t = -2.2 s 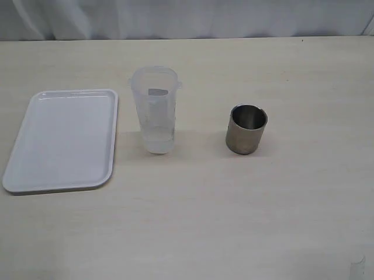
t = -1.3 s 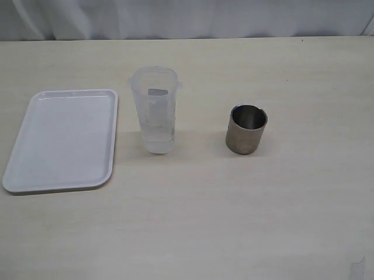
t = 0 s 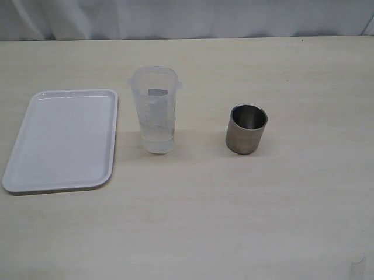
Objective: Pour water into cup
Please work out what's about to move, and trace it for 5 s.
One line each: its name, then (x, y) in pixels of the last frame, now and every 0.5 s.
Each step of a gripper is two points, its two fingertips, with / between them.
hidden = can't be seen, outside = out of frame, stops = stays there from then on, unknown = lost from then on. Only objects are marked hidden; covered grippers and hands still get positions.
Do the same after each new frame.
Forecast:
robot's left gripper: outside outside outside (32, 36)/(74, 67) (47, 42)/(91, 74) (85, 75)/(114, 109) (121, 91)/(141, 132) (145, 90)/(164, 130) (154, 91)/(174, 131) (166, 91)/(186, 132) (163, 86)/(185, 125)

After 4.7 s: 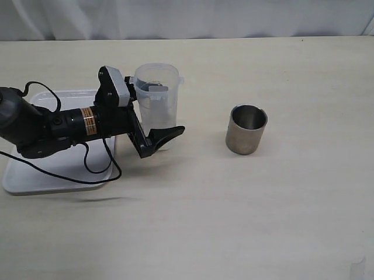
robot's left gripper: (165, 89)/(186, 128) (164, 83)/(186, 122) (164, 84)/(187, 120) (163, 86)/(187, 118) (163, 86)/(187, 118) (166, 90)/(184, 113) stops
robot's right gripper: outside outside outside outside outside outside outside outside (347, 101)/outside (248, 130)/(284, 110) (236, 135)/(267, 113)

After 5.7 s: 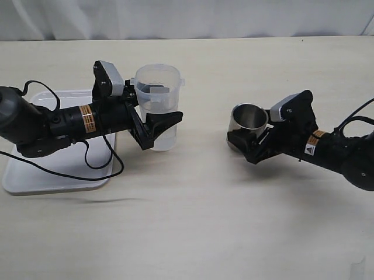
clear plastic pitcher: (158, 107) (158, 107) (158, 107) (158, 107) (160, 100) (166, 83) (171, 66) (173, 68) (175, 70) (175, 72) (175, 73)
stainless steel cup: (247, 128) (244, 125) (241, 122) (237, 124) (227, 126) (213, 123) (199, 120) (196, 123) (193, 126) (189, 128) (184, 128)
robot's left gripper: (168, 91)/(185, 115) (168, 91)/(185, 115) (168, 91)/(185, 115) (168, 91)/(185, 116) (168, 90)/(185, 114) (171, 71)/(189, 96) (178, 53)/(192, 85) (180, 51)/(190, 87) stops
robot's right gripper: (227, 133)/(255, 114) (219, 133)/(244, 113) (214, 132)/(237, 110) (213, 132)/(230, 113) (208, 135)/(222, 111) (203, 132)/(213, 108) (178, 140)/(184, 111) (174, 150)/(177, 121) (174, 150)/(175, 121) (173, 146)/(176, 116) (171, 145)/(174, 116)

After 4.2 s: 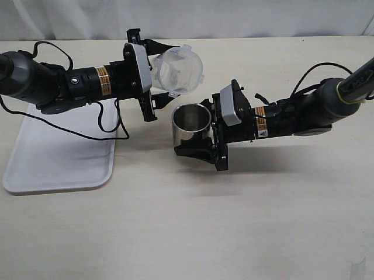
stainless steel cup: (192, 127) (187, 128) (182, 129) (180, 127) (181, 125) stops
robot's left gripper: (182, 50)/(188, 88) (182, 50)/(188, 88) (183, 50)/(187, 88) (184, 50)/(186, 87) (185, 50)/(185, 87) (185, 50)/(184, 86) (185, 49)/(184, 85) (183, 52)/(181, 86) (182, 48)/(178, 81) (185, 49)/(177, 78) (185, 49)/(177, 77)
robot's right gripper: (174, 150)/(175, 121) (172, 144)/(176, 115) (171, 145)/(174, 116) (162, 147)/(165, 117) (162, 144)/(165, 115) (162, 141)/(167, 112) (164, 140)/(170, 112) stops

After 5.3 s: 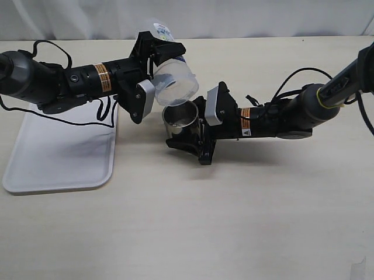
clear plastic pitcher: (171, 64) (171, 64) (171, 64) (171, 64) (171, 65) (171, 66) (171, 66) (167, 60) (135, 27) (80, 26) (54, 30)
robot's left gripper: (185, 49)/(177, 76) (186, 48)/(177, 76) (186, 48)/(177, 76) (185, 48)/(177, 76) (185, 48)/(177, 77) (184, 47)/(178, 77) (185, 49)/(177, 76) (181, 44)/(181, 80) (123, 7)/(152, 31) (59, 19)/(92, 22) (16, 25)/(49, 23)

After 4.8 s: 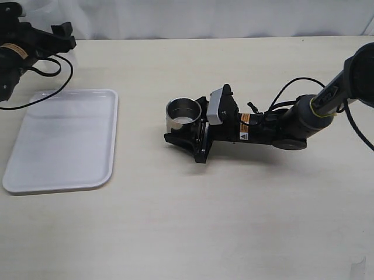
clear plastic pitcher: (54, 29) (55, 30) (56, 32) (57, 33) (60, 44) (62, 40) stops
robot's left gripper: (38, 23)/(70, 23) (5, 27)/(37, 25) (38, 19)/(69, 21) (46, 22)/(77, 25) (53, 35)/(82, 37) (54, 30)/(84, 33) (58, 30)/(87, 34) (58, 32)/(87, 36) (56, 35)/(89, 41) (56, 39)/(95, 47) (46, 36)/(88, 45)

